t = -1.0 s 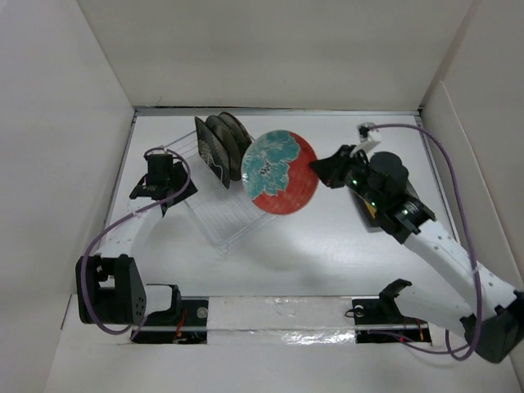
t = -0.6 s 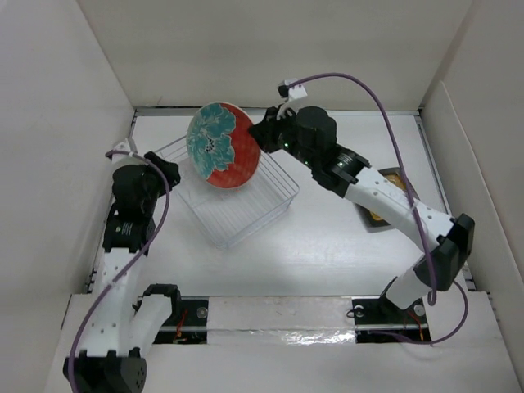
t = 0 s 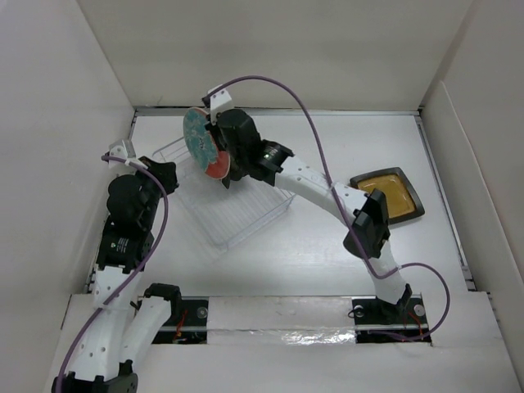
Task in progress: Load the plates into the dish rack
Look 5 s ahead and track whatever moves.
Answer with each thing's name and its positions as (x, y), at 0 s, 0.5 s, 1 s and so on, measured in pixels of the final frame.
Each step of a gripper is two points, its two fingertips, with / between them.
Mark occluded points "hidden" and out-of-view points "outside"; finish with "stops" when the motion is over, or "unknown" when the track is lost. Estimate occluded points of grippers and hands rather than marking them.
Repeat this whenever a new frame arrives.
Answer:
red and teal floral plate: (206, 143) (201, 158) hidden hidden hidden hidden (199, 163) stops
square yellow plate with black rim: (386, 196) (386, 196) (386, 196) (386, 196) (386, 196) (386, 196) (386, 196) (386, 196) (383, 194) (374, 191) (375, 185)
robot's left gripper: (170, 163)/(172, 162) (161, 168)/(163, 167) (159, 169)/(166, 165) (159, 169)/(166, 165) (159, 169)/(166, 165) (159, 169)/(166, 165) (169, 170)/(176, 167) (188, 172)/(195, 171) stops
robot's right gripper: (217, 125)/(218, 125) (205, 137)/(205, 136) (212, 125)/(212, 125) (211, 135)/(211, 135) (207, 141)/(208, 141) (199, 147)/(206, 144) (306, 124)/(306, 124) (414, 201)/(422, 219) (399, 201)/(405, 217) (393, 205)/(393, 206) (396, 189)/(397, 190)

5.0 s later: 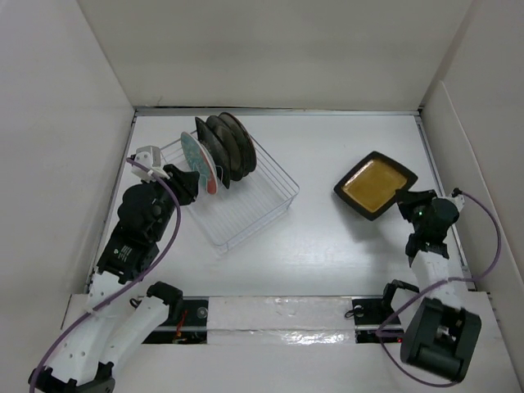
square yellow plate with black rim: (375, 185) (346, 141) (247, 122) (201, 147) (199, 158) (193, 165) (192, 168) (190, 177) stops
robot's left gripper: (190, 173)/(197, 172) (186, 172)/(194, 170) (164, 172)/(172, 169) (151, 173)/(159, 170) (154, 172)/(161, 169) (156, 173)/(164, 169) (158, 173)/(166, 169) (159, 173)/(166, 169) (155, 173)/(163, 169) (161, 173)/(176, 167) (150, 167)/(170, 159)
robot's right gripper: (396, 189)/(397, 190) (376, 138)/(377, 139) (259, 88)/(260, 88) (205, 120)/(206, 120) (197, 136)/(198, 136) (191, 142)/(192, 142) (189, 143)/(190, 143) (178, 155)/(184, 152) (171, 158)/(191, 149) (247, 137)/(247, 137) (351, 150)/(376, 156)

